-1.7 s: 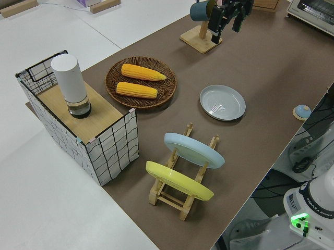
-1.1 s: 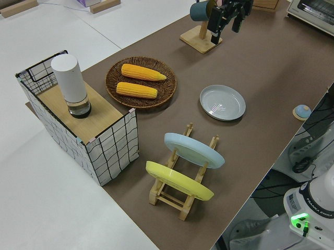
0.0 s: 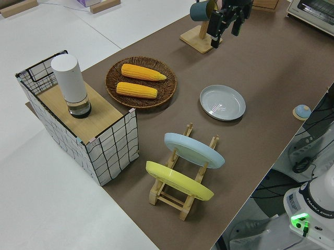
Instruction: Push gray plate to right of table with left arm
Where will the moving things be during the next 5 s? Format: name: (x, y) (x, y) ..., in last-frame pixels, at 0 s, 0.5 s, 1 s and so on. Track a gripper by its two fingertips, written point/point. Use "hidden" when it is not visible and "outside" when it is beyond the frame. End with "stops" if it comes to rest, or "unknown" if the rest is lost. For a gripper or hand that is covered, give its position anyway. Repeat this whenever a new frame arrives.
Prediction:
robot's left gripper: (234, 34)/(215, 46) (234, 41)/(216, 53) (233, 46)/(215, 59) (230, 57)/(212, 69) (228, 64)/(212, 76) (228, 65)/(212, 78) (228, 68)/(211, 80) (227, 70)/(210, 82) (227, 71)/(211, 83) (228, 80)/(213, 92) (228, 88)/(214, 100)

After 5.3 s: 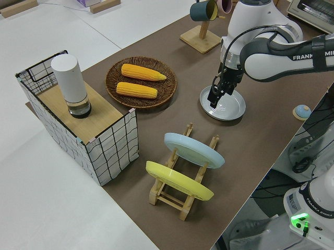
gray plate: (223, 103) (223, 103) (223, 103) (223, 103) (223, 103) (223, 103) (223, 103) (225, 102) (226, 102) (229, 101) (233, 97)
robot's left gripper: (228, 95)/(213, 107) (228, 102)/(214, 115) (228, 106)/(215, 119) (226, 109)/(213, 122) (225, 110)/(212, 122) (224, 110)/(211, 123) (222, 113)/(212, 123) (217, 116)/(214, 119) (216, 115)/(215, 116) (216, 114)/(216, 114) (219, 111)/(219, 111)

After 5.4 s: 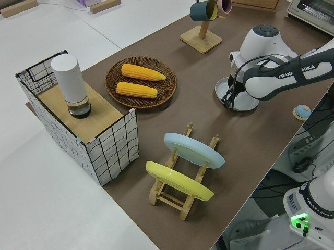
gray plate: (237, 94) (244, 87) (251, 81) (257, 75) (261, 70) (264, 66) (267, 62) (270, 59) stops
robot's left gripper: (226, 106)/(226, 106) (236, 99)/(236, 99) (243, 93)/(243, 93) (249, 86)/(249, 86) (254, 81)/(254, 81) (257, 77)/(256, 78) (261, 74)/(261, 74) (264, 71)/(264, 71) (265, 68)/(265, 69) (267, 60)/(263, 71) (267, 58)/(262, 72)

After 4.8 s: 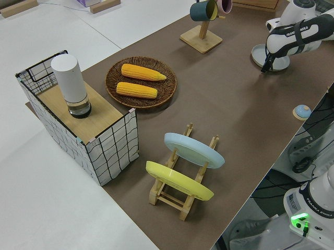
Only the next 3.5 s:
robot's left gripper: (267, 58)/(262, 72) (266, 59)/(260, 72) (264, 60)/(258, 73) (260, 60)/(253, 73) (258, 59)/(251, 71) (252, 56)/(243, 67) (247, 56)/(236, 67) (242, 57)/(228, 69)

